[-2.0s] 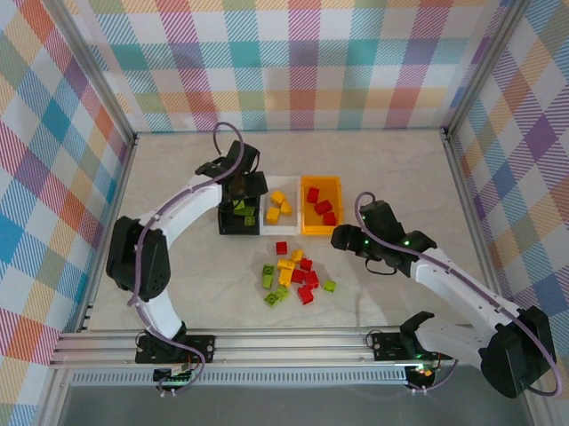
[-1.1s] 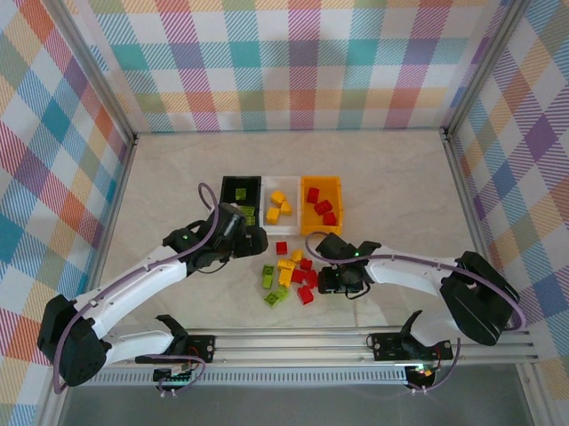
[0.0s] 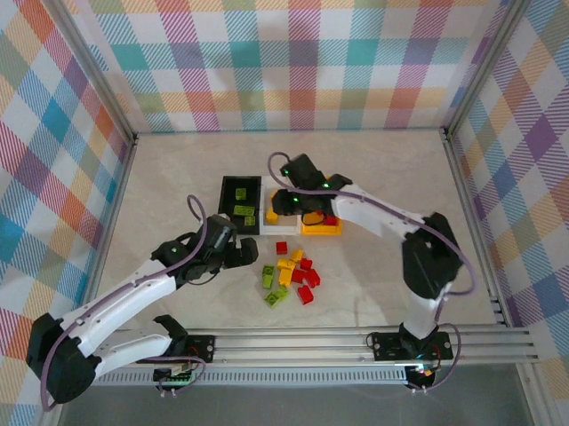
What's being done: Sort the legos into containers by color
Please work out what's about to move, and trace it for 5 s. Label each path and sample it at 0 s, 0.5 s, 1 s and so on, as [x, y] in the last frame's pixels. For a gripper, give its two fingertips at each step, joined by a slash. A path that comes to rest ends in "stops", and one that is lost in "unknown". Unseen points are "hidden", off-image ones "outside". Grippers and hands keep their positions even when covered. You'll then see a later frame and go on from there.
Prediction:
small green lego: [268, 271] [268, 271] [268, 271] hidden [252, 278] hidden hidden hidden [232, 220] hidden [232, 220]
red lego: [305, 295] [305, 295] [305, 295] [305, 295] [305, 295] [305, 295] [305, 295] [305, 295] [305, 295] [305, 295] [302, 306]
robot's left gripper: [219, 255]/[250, 249] [209, 264]/[240, 258] [221, 266]/[252, 262] [257, 265]/[274, 265] [249, 270]/[260, 270] [236, 275]/[261, 274] [243, 277]/[253, 277] [231, 212]/[243, 209] [236, 195]/[258, 189] [225, 219]/[256, 212] [214, 246]/[244, 238]
robot's right gripper: [277, 206]/[286, 206] [230, 193]/[243, 192] [252, 197]/[272, 196] [296, 221]/[316, 221] [302, 218]/[322, 219] [303, 220]/[324, 221] [306, 218]/[326, 220] [309, 222]/[329, 224] [313, 230]/[334, 232] [301, 272]/[322, 270] [310, 282]/[322, 280]

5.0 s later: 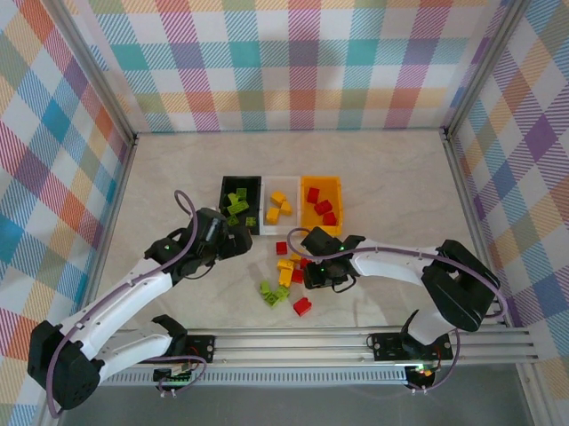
red lego: hidden hidden [320, 207] [319, 212] [317, 216] stops
red lego: [302, 306] [302, 306] [302, 306] [302, 306] [302, 306] [302, 306] hidden [320, 211] hidden hidden [320, 211]
robot's left gripper: [214, 246]/[244, 238] [212, 252]/[243, 244] [215, 258]/[244, 250] [212, 261]/[242, 253] [211, 264]/[241, 256] [211, 264]/[241, 256] [212, 265]/[242, 256] [222, 270]/[251, 265] [256, 282]/[275, 284] [259, 283]/[266, 284] [236, 216]/[242, 215]
robot's right gripper: [309, 283]/[322, 280] [320, 241]/[329, 241] [310, 201]/[327, 204] [295, 259]/[317, 253] [293, 311]/[313, 299] [297, 302]/[309, 296] [315, 213]/[328, 213] [306, 196]/[328, 199] [315, 220]/[337, 222] [317, 216]/[340, 218] [322, 220]/[345, 222]

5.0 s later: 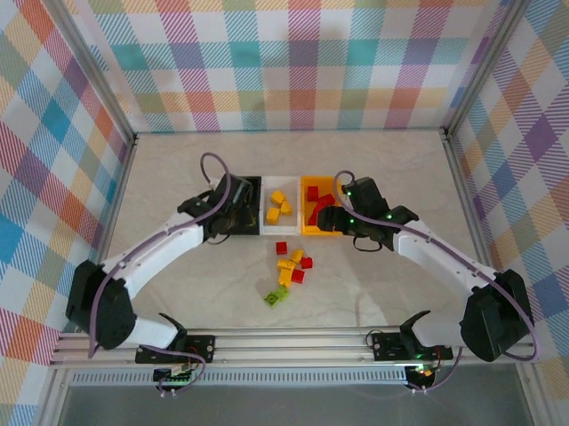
red lego: [306, 263] [306, 263] [306, 263] [306, 263] [308, 263] [310, 242] [311, 221] [313, 204] stops
robot's left gripper: [236, 215]/[242, 213] [234, 191]/[247, 188] [236, 187]/[268, 177] [215, 241]/[246, 232] [212, 248]/[243, 238] [212, 250]/[243, 241] [213, 253]/[244, 244] [228, 259]/[258, 254] [262, 248]/[287, 246] [270, 248]/[284, 248] [279, 240]/[288, 241]
robot's right gripper: [322, 220]/[345, 222] [324, 228]/[347, 230] [303, 251]/[327, 251] [298, 261]/[319, 260] [301, 259]/[313, 258] [308, 264]/[319, 263] [322, 211]/[331, 212] [309, 192]/[332, 195] [321, 206]/[344, 209] [327, 208]/[350, 211] [335, 215]/[358, 219]

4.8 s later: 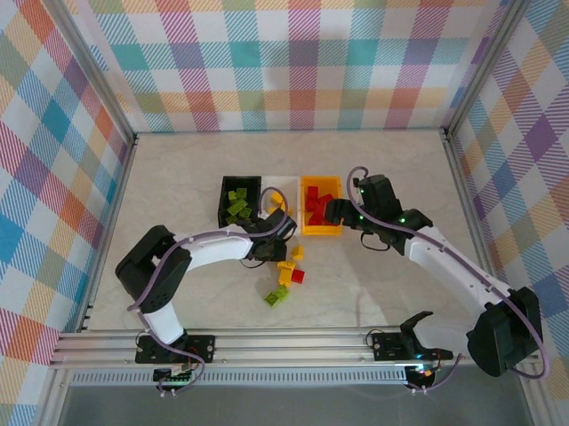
small green lego: [271, 299] [271, 299] [271, 299] [271, 299] hidden hidden hidden hidden hidden [252, 195] [252, 195]
robot's left gripper: [270, 251]/[279, 251] [311, 200]/[321, 201] [308, 192]/[336, 193] [258, 237]/[290, 240] [257, 290]/[281, 299] [264, 297]/[276, 303] [261, 267]/[271, 271] [240, 206]/[250, 205] [236, 199]/[261, 193] [267, 259]/[294, 268] [276, 288]/[294, 300]
robot's right gripper: [329, 210]/[353, 213] [344, 227]/[368, 233] [345, 233]/[369, 239] [319, 256]/[342, 256] [322, 253]/[346, 254] [325, 252]/[350, 252] [325, 249]/[350, 250] [324, 248]/[349, 249] [324, 249]/[349, 250] [324, 248]/[349, 249] [329, 244]/[355, 246]

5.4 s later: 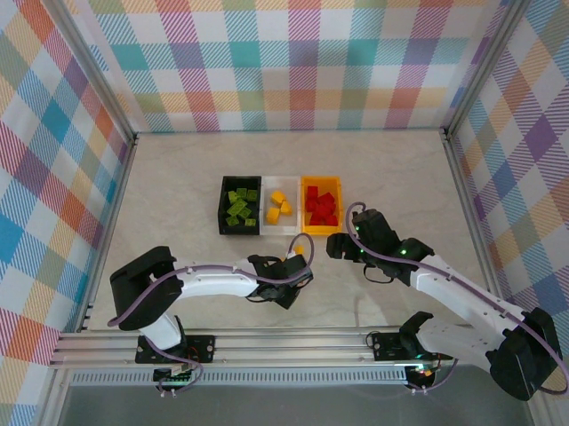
yellow lego: hidden [286, 276] [286, 276] hidden hidden hidden hidden hidden hidden hidden [290, 197]
robot's left gripper: [281, 288]/[290, 294] [265, 244]/[276, 247] [237, 196]/[247, 193] [237, 196]/[263, 187] [270, 265]/[295, 271] [274, 272]/[293, 277] [262, 272]/[280, 276] [266, 265]/[276, 268] [280, 194]/[290, 193] [277, 188]/[303, 185] [239, 214]/[270, 208]
robot's right gripper: [332, 244]/[358, 246] [332, 244]/[358, 246] [331, 246]/[357, 249] [331, 247]/[357, 249] [331, 247]/[357, 249] [331, 246]/[357, 249] [331, 246]/[357, 248] [332, 245]/[358, 247] [333, 244]/[358, 246] [328, 248]/[352, 249] [295, 251]/[317, 252]

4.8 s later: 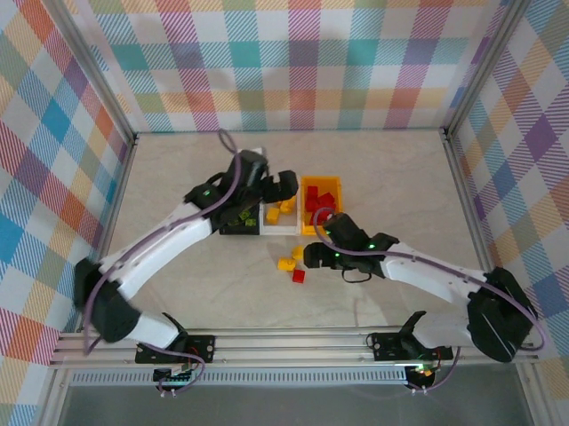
red lego: [298, 276] [298, 276] [298, 276] [298, 276] [298, 276] [298, 276] hidden hidden hidden [321, 211] [325, 211]
yellow lego: [297, 252] [297, 252] hidden hidden hidden hidden hidden [272, 211] stops
robot's left gripper: [259, 186]/[291, 181] [222, 242]/[254, 236] [213, 251]/[244, 244] [208, 255]/[239, 248] [207, 257]/[238, 251] [207, 257]/[238, 251] [204, 263]/[236, 255] [204, 266]/[235, 259] [206, 266]/[238, 259] [204, 266]/[236, 258] [201, 265]/[232, 257]
robot's right gripper: [308, 257]/[333, 257] [289, 244]/[308, 247] [297, 251]/[307, 252] [300, 234]/[307, 235] [271, 193]/[289, 194] [276, 248]/[300, 243] [291, 281]/[312, 277] [302, 273]/[312, 272] [321, 211]/[332, 212] [302, 216]/[326, 213] [278, 271]/[303, 263]

